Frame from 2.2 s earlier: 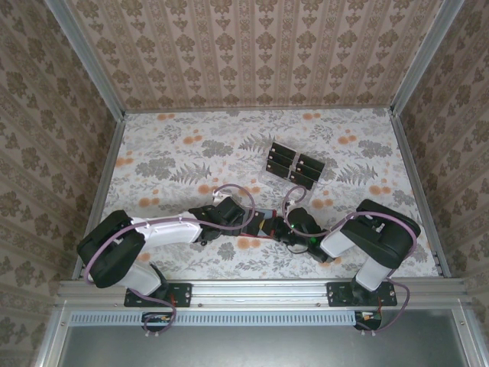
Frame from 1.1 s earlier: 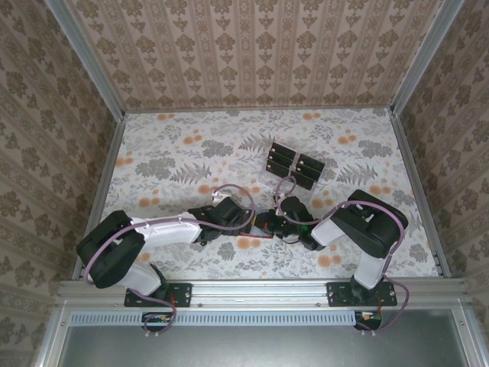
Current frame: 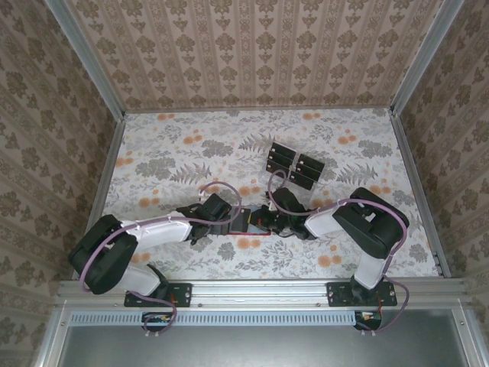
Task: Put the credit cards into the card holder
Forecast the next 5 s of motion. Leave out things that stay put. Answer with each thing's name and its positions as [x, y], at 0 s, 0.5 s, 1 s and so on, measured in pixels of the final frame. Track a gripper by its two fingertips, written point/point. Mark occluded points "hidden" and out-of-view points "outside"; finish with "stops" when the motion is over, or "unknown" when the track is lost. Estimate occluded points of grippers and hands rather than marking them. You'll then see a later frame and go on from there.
robot's left gripper: [195, 218]/[221, 221] [196, 218]/[223, 221] [197, 218]/[223, 221] [194, 213]/[220, 215] [186, 214]/[213, 215] [187, 215]/[214, 216] [188, 216]/[214, 217] [189, 217]/[215, 219] [202, 208]/[229, 211] stops
robot's right gripper: [249, 221]/[249, 221] [246, 220]/[246, 220] [244, 219]/[244, 219] [238, 214]/[245, 217] [241, 210]/[250, 211] [237, 217]/[246, 218] [233, 217]/[242, 217] [239, 211]/[247, 211] [256, 215]/[267, 216] [248, 212]/[259, 212] [252, 212]/[263, 212]

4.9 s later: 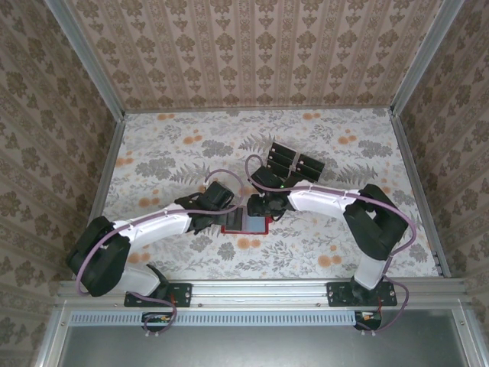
robot's left gripper: [204, 209]/[230, 212] [204, 211]/[231, 214] [203, 212]/[230, 216] [203, 214]/[229, 218] [208, 217]/[234, 222] [215, 214]/[241, 220] [218, 216]/[244, 223] [217, 217]/[242, 224] [217, 217]/[242, 224] [217, 217]/[242, 223] [204, 209]/[232, 212]
robot's right gripper: [252, 211]/[263, 211] [251, 214]/[261, 214] [250, 213]/[261, 212] [249, 215]/[259, 214] [243, 214]/[253, 214] [242, 214]/[252, 214] [242, 214]/[252, 214] [244, 207]/[254, 208] [246, 211]/[257, 212] [244, 214]/[254, 215] [234, 207]/[244, 209]

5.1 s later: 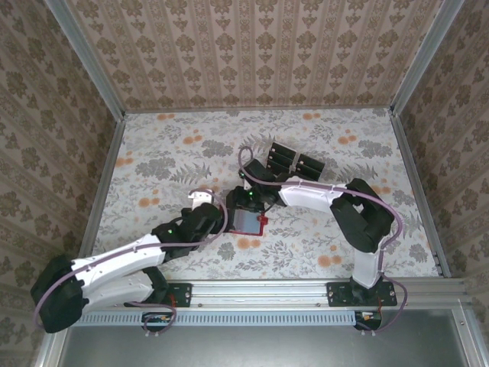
robot's left gripper: [199, 209]/[226, 210] [188, 212]/[215, 211] [189, 216]/[216, 215] [199, 208]/[226, 209] [201, 203]/[228, 204] [201, 202]/[227, 202] [201, 203]/[227, 203] stops
robot's right gripper: [229, 206]/[239, 207] [218, 210]/[229, 211] [218, 204]/[228, 205] [251, 163]/[261, 164] [278, 160]/[290, 157] [292, 161]/[303, 155] [298, 163]/[308, 155] [299, 165]/[308, 158] [298, 178]/[305, 171] stops

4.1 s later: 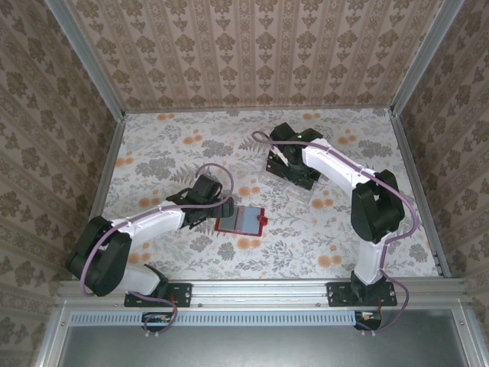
black credit card: [301, 180] [301, 180] [301, 180] [301, 180] [301, 180] [301, 180] [301, 180] hidden hidden [287, 181] [286, 183]

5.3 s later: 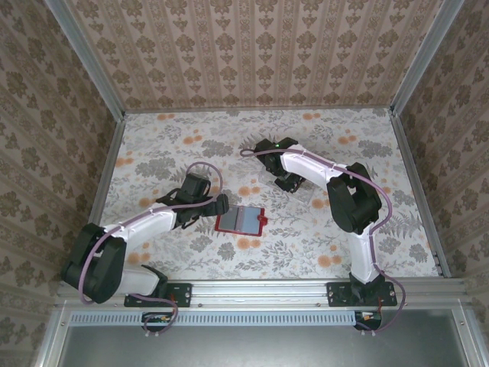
black credit card: [286, 183] [286, 183] [286, 183] [280, 174] [257, 187] [243, 204] [243, 212] [245, 217] [250, 218] [254, 213] [257, 207]
robot's right gripper: [299, 185]/[303, 181] [299, 183]/[302, 180] [300, 181]/[300, 181] [295, 168]/[295, 168] [263, 182]/[263, 182] [246, 208]/[246, 208] [244, 212]/[244, 212] [247, 219]/[247, 219] [259, 217]/[259, 217] [252, 213]/[252, 213] [259, 207]/[259, 207]

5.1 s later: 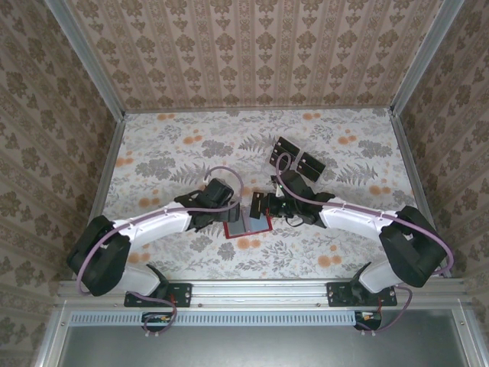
black credit card: [258, 206] [256, 208] [254, 211] [252, 213] [249, 214] [246, 217] [246, 221] [245, 223] stops
robot's left gripper: [206, 207]/[232, 209] [204, 221]/[231, 223] [201, 224]/[228, 223] [198, 225]/[225, 224] [198, 225]/[224, 225] [198, 225]/[224, 225] [188, 224]/[215, 221] [185, 225]/[212, 221] [188, 222]/[214, 220] stops
robot's right gripper: [260, 207]/[260, 207] [259, 209]/[259, 209] [255, 210]/[255, 210] [254, 213]/[254, 213] [251, 215]/[251, 215] [251, 218]/[251, 218] [252, 223]/[252, 223] [250, 223]/[250, 223] [250, 225]/[250, 225] stops

